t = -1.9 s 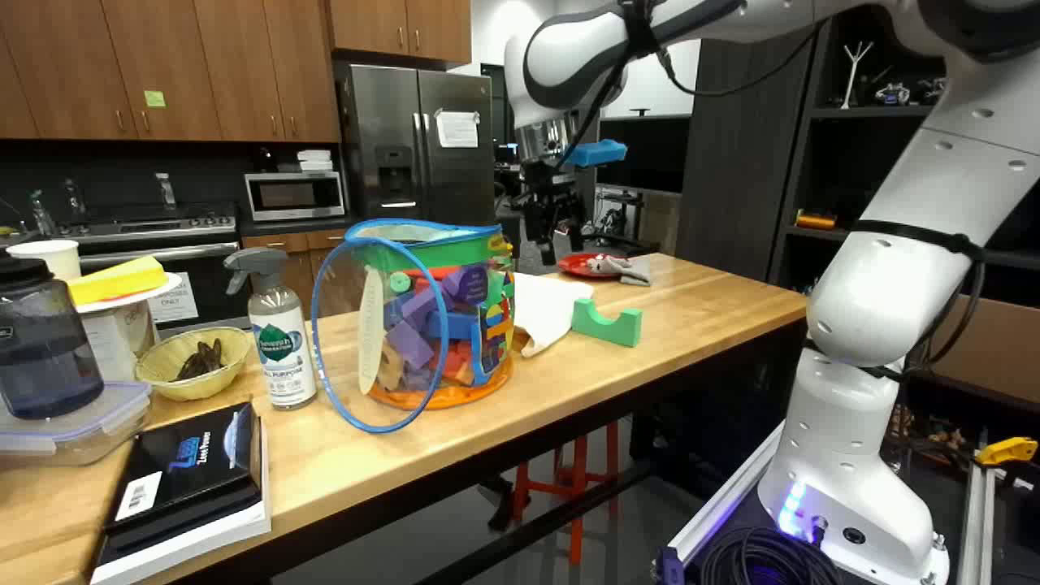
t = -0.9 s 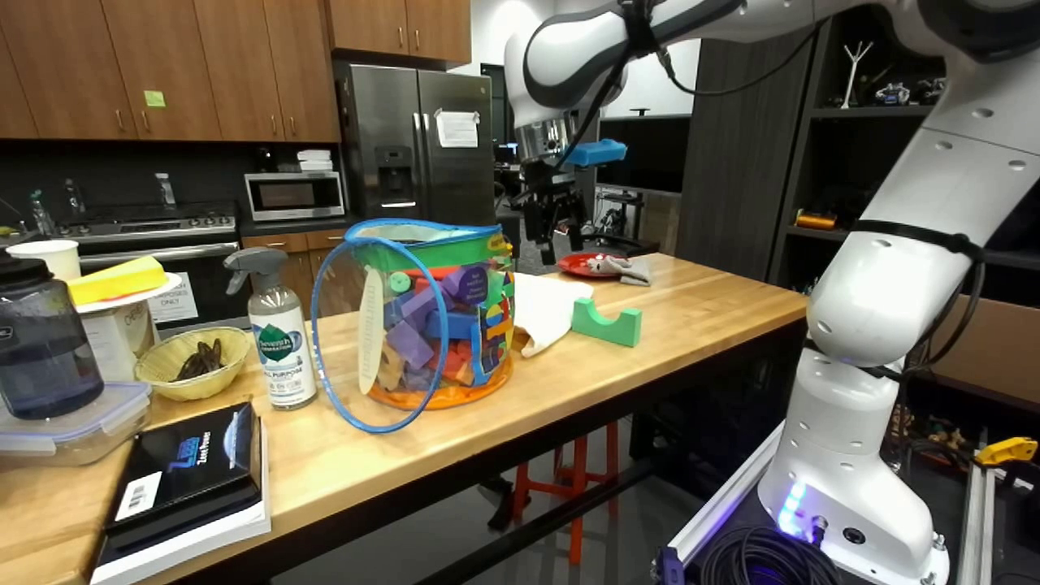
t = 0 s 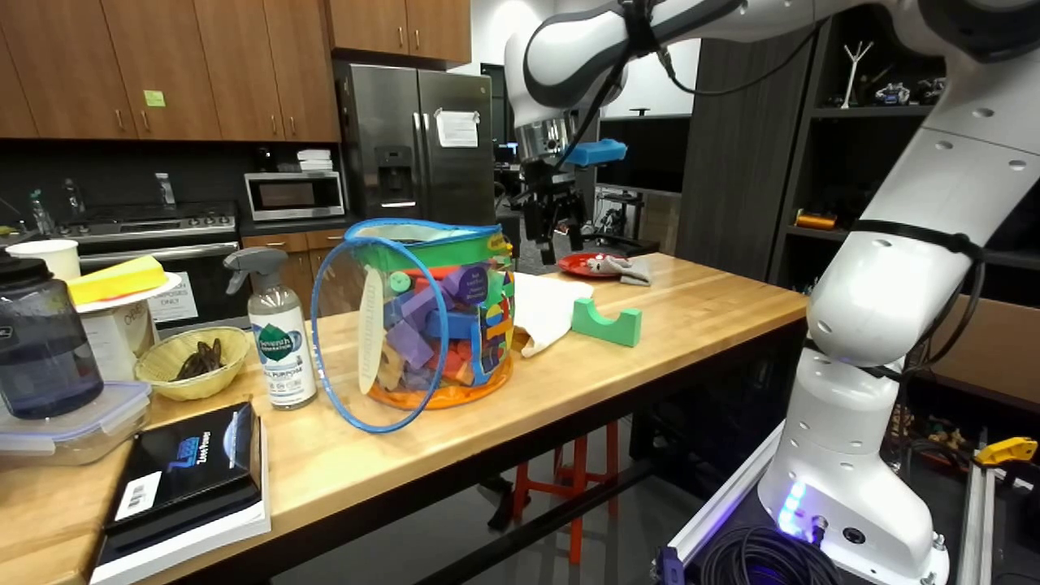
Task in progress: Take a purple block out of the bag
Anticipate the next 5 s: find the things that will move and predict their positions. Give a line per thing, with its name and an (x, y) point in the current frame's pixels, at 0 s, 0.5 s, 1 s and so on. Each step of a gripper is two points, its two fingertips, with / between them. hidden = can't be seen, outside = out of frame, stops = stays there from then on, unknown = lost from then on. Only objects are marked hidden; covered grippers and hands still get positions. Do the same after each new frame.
gripper: (577, 252)/(551, 265) (577, 252)/(551, 265) (580, 230)/(557, 245) (558, 136)/(537, 152) (483, 116)/(461, 130) (427, 132)/(402, 144) (390, 156)/(361, 166) stops

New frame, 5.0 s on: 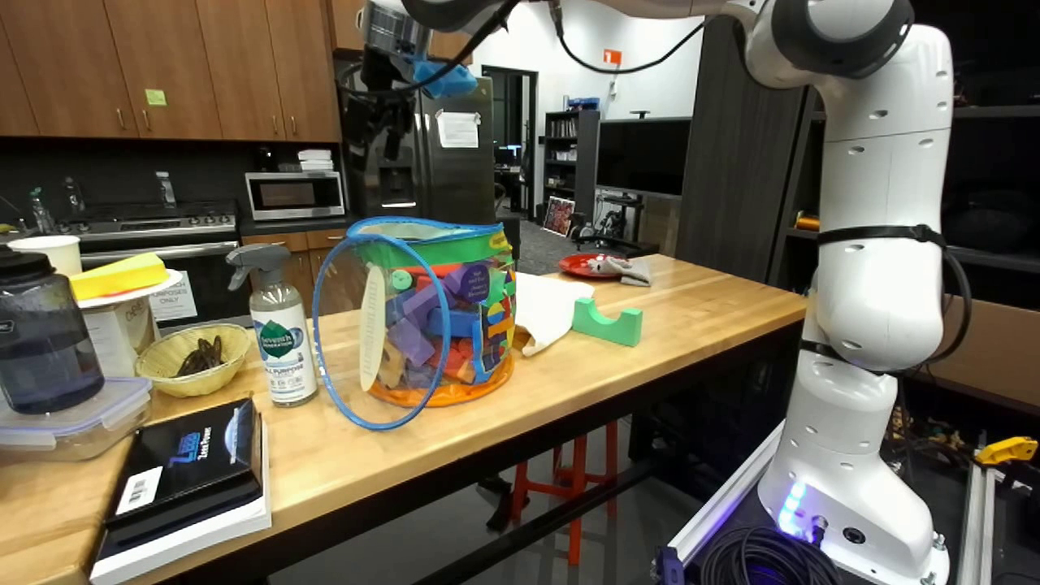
gripper: (390, 160)/(361, 170) (390, 160)/(361, 170) (389, 165)/(360, 175) (392, 185)/(364, 197) (406, 200)/(378, 213) (431, 238)/(403, 252) (455, 261)/(427, 276) (466, 258)/(439, 272) (477, 276)/(451, 293) (481, 290)/(459, 305) (477, 294)/(465, 302)

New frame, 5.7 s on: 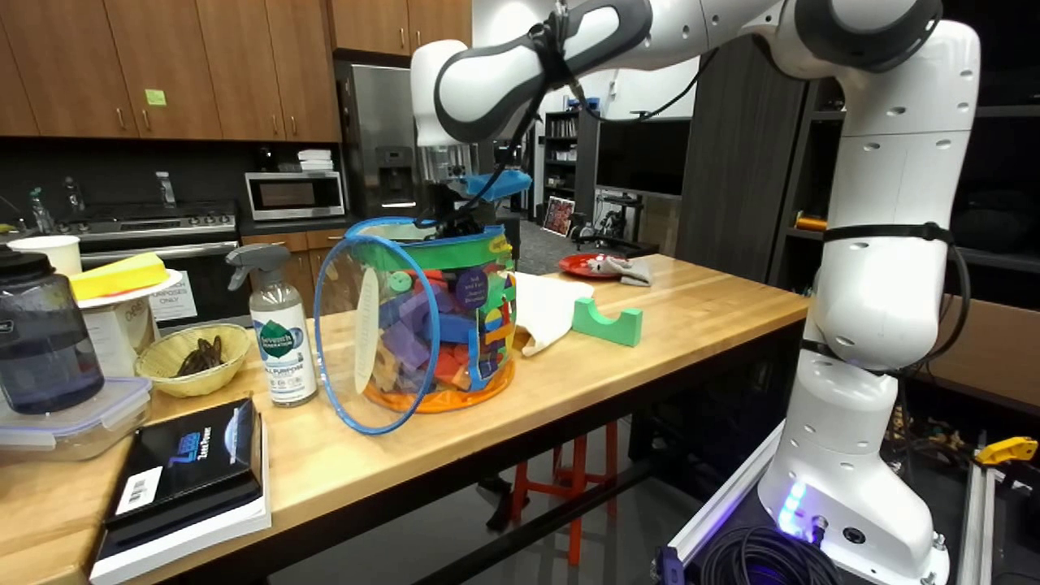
purple block: (466, 281) (460, 247) (458, 217) (466, 202) (484, 189) (515, 184) (552, 192) (573, 217) (581, 238) (582, 250) (580, 258)
gripper: (468, 285)/(456, 292) (453, 264)/(441, 270) (446, 237)/(434, 242) (457, 225)/(446, 230) (478, 211)/(466, 214) (506, 201)/(494, 204) (545, 212)/(534, 216) (568, 235)/(557, 239) (573, 256)/(562, 261) (574, 267)/(564, 271) (573, 271)/(563, 276)

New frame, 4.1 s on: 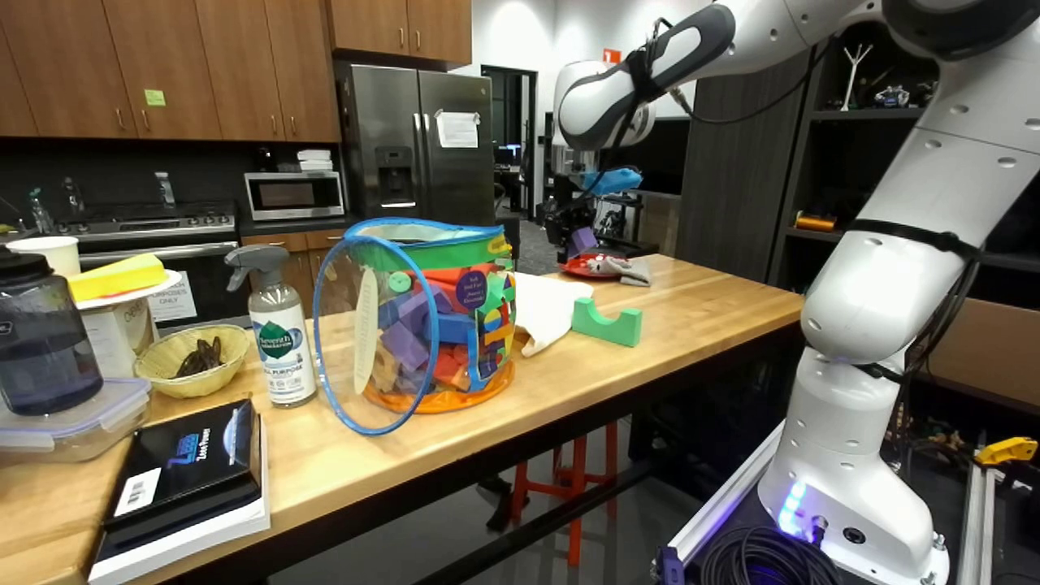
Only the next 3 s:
purple block: (582, 244) (582, 253) (580, 260) (578, 269) (577, 283) (570, 301) (563, 319)
gripper: (574, 260)/(563, 265) (574, 268)/(564, 272) (573, 273)/(563, 278) (570, 283)/(560, 288) (571, 295)/(561, 300) stops

